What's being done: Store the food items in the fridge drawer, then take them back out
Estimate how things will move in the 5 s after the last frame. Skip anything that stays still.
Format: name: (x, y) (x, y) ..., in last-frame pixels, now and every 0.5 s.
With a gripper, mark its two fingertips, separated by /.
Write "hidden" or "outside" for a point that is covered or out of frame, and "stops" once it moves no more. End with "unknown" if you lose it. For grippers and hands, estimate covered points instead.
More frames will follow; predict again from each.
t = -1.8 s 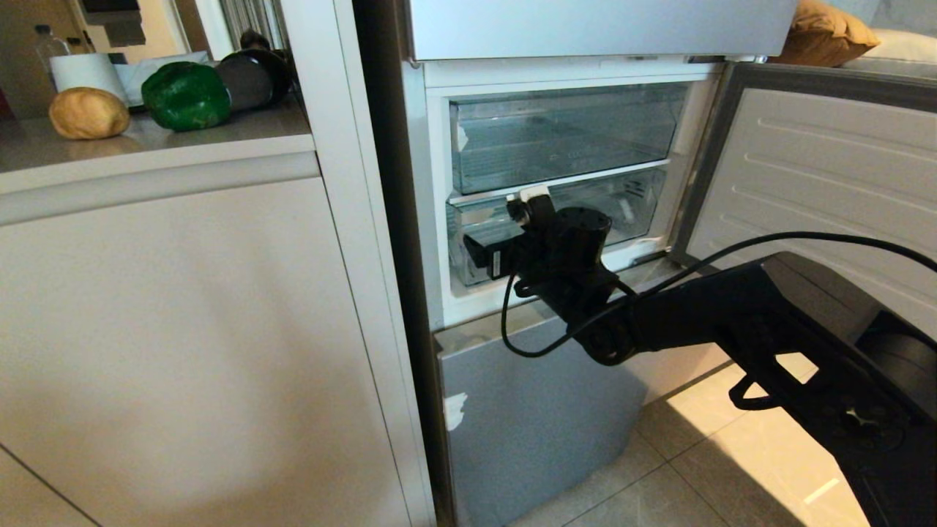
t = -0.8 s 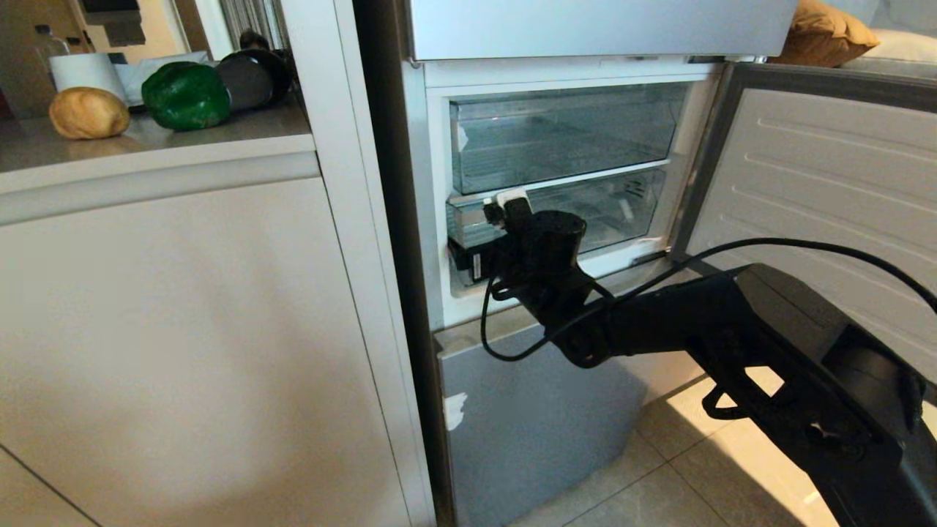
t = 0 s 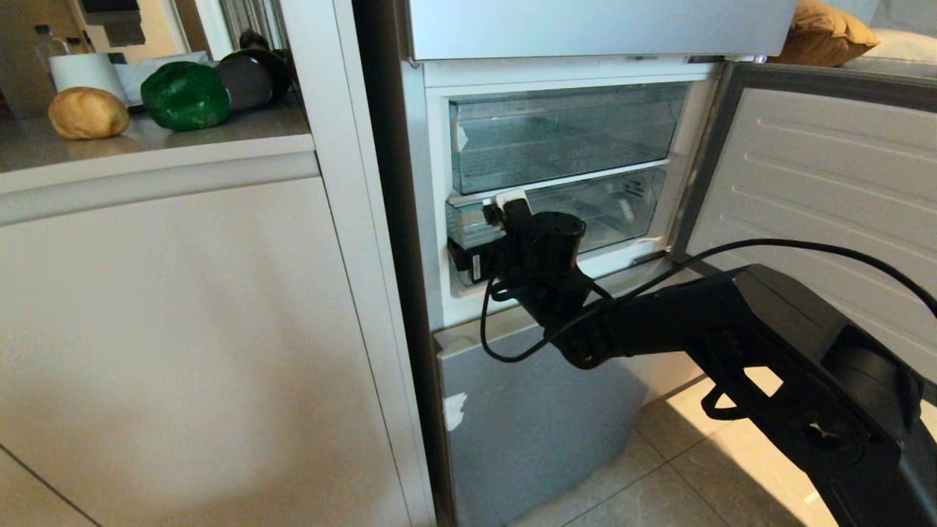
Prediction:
robot's right gripper: (448, 236)/(504, 219) (450, 231)/(507, 215) (452, 231)/(509, 215) (455, 232)/(508, 217) (475, 232)/(488, 228) (481, 230)/(482, 230) (484, 229)/(485, 228) (466, 229)/(499, 221) (457, 230)/(504, 217) (452, 239)/(504, 224) (451, 238)/(507, 222)

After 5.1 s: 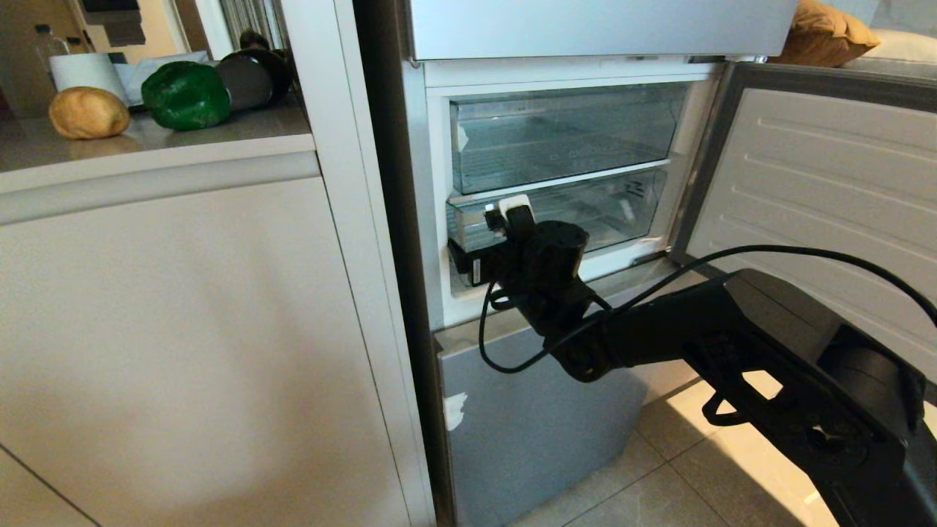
clear plastic fridge drawer: (556, 222) (556, 222) (556, 222) (556, 222) (556, 222) (558, 224) (563, 228) (568, 234) stops
robot's right gripper: (451, 235)/(507, 219) (452, 232)/(509, 217) (452, 232)/(509, 216) (467, 228)/(491, 221) (473, 226)/(475, 226) (472, 229)/(474, 228) (472, 241)/(473, 240) (467, 252)/(469, 251) (462, 260)/(464, 259) (440, 267)/(481, 254) (438, 288)/(501, 266)

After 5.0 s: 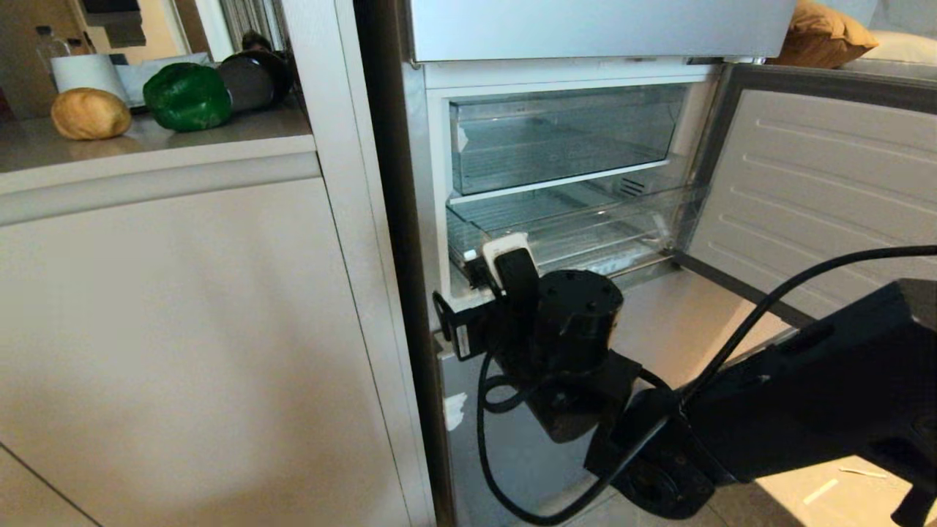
robot's right gripper: (438, 288)/(501, 266) (450, 299)/(526, 274) (513, 266)/(567, 253) (627, 191)/(628, 191) (646, 190)/(648, 190) (630, 197)/(631, 197) (614, 197)/(615, 197) (608, 206)/(610, 206) (614, 200)/(615, 199) (603, 190)/(604, 190) (598, 203)/(599, 203)

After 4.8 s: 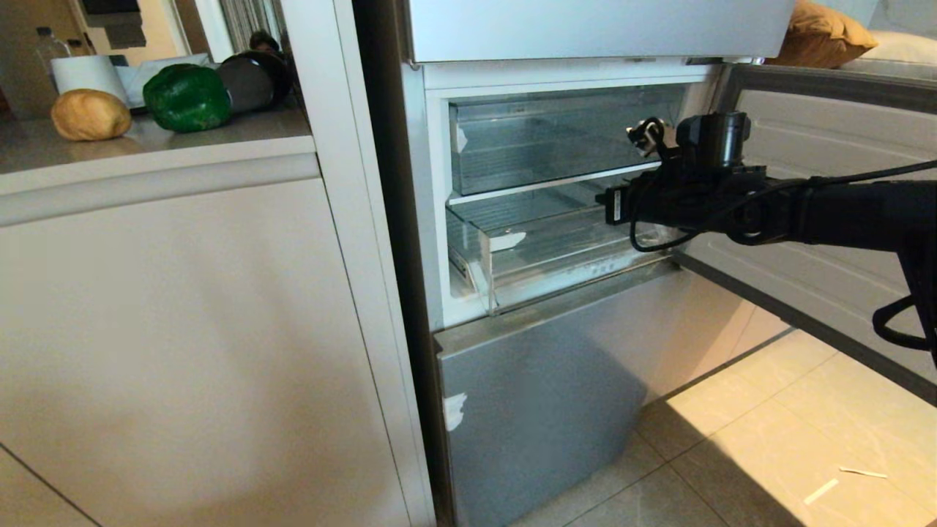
clear plastic fridge drawer: (572, 239) (575, 242) (578, 245) (581, 247) (589, 254) (597, 261) (597, 261) (607, 268) (615, 274) stops
robot's right gripper: (598, 197)/(599, 197) (605, 203)/(606, 203) (627, 181)/(629, 181) (612, 188)/(614, 188) (614, 218)/(615, 218) (641, 223)/(642, 223) (638, 218)/(639, 218) (647, 246)/(648, 246) (668, 247)/(669, 247) (672, 190)/(673, 190) (800, 83)/(801, 83)

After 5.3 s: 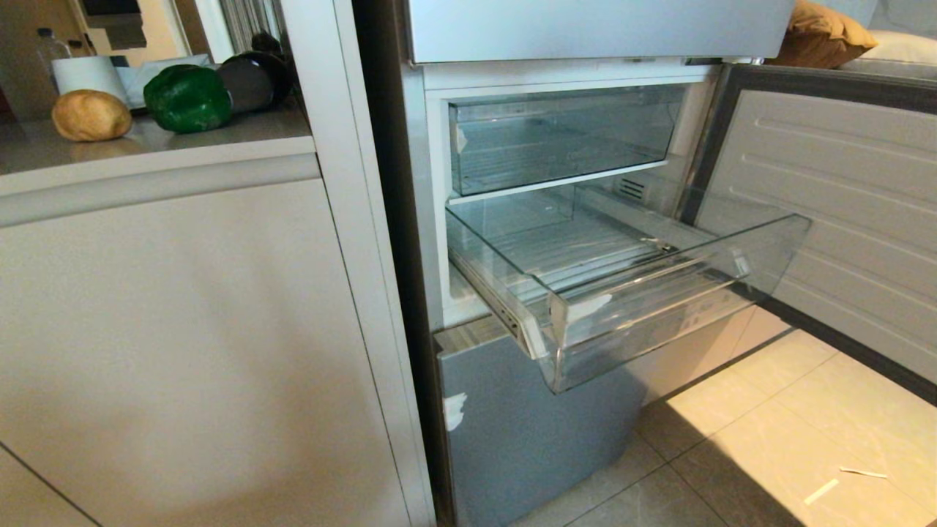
clear plastic fridge drawer: (615, 274) (615, 274) (615, 274) (615, 274) (613, 280) (608, 303) (602, 326) (596, 348) (591, 367) (590, 376) (590, 379)

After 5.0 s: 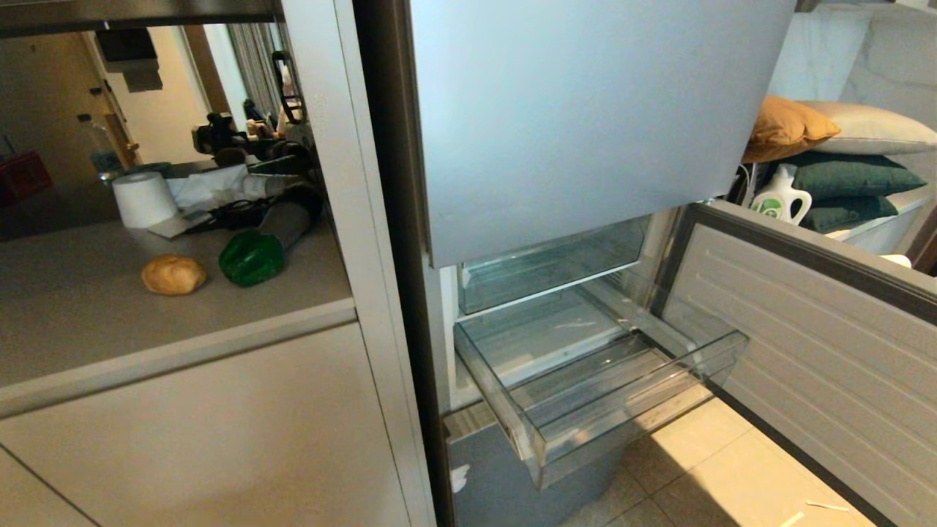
clear plastic fridge drawer: (590, 379) (590, 379) (596, 379) (643, 379) (647, 379) (647, 379) (647, 379) (722, 395) (836, 444) (862, 460) (874, 467)

